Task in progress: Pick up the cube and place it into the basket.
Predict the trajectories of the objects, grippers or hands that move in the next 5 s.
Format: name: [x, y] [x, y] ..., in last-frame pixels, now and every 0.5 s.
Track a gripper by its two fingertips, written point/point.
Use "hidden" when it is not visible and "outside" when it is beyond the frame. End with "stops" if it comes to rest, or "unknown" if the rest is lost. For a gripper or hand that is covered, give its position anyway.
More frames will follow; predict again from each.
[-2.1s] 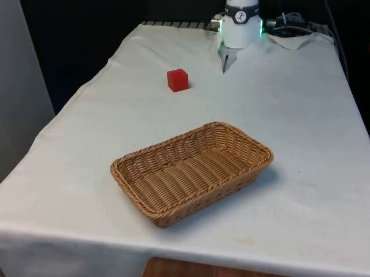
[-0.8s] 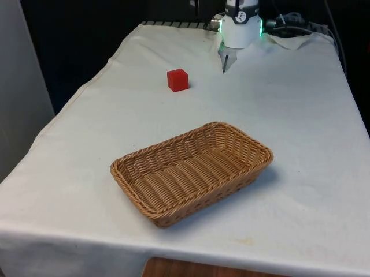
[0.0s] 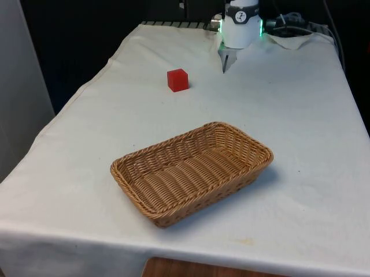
black two-finger gripper: [186, 18]/[223, 18] [174, 20]/[210, 20] [171, 27]/[206, 27] [169, 34]/[202, 35] [166, 41]/[198, 41] [166, 45]/[198, 45] [166, 48]/[198, 48] [164, 56]/[196, 56] [162, 62]/[194, 61] [160, 68]/[191, 67] [160, 74]/[190, 72]

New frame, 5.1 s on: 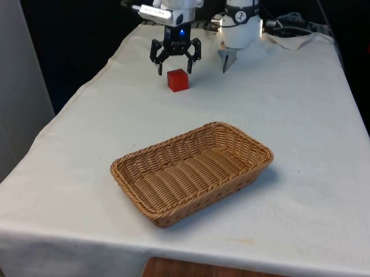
red cube: [177, 80] [177, 80] [174, 80] [171, 78] [168, 70] [166, 67] [165, 66] [166, 68] [170, 74] [174, 85] [178, 99]
black two-finger gripper: [160, 75]/[190, 73] [159, 79]/[188, 77] [163, 80]/[183, 78] [162, 77]/[180, 76] [158, 71]/[177, 69] [156, 68]/[176, 67] [154, 66]/[176, 66] [154, 68]/[178, 67] [158, 74]/[183, 73] [162, 85]/[187, 84] [165, 99]/[192, 99]

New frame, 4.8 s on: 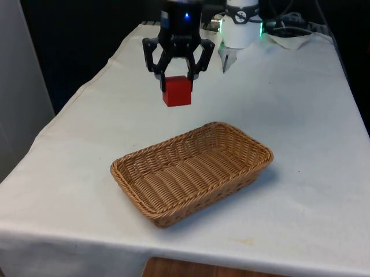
red cube: [177, 91] [180, 111] [185, 137] [190, 154] [195, 166] [195, 169] [195, 173] stops
black two-finger gripper: [164, 91]/[190, 91] [166, 112]/[194, 111] [170, 138]/[199, 136] [176, 156]/[204, 153] [180, 164]/[208, 161] [174, 151]/[209, 148] [169, 139]/[210, 135] [165, 126]/[211, 120] [166, 108]/[212, 103] [167, 90]/[212, 85] [168, 80]/[212, 74]

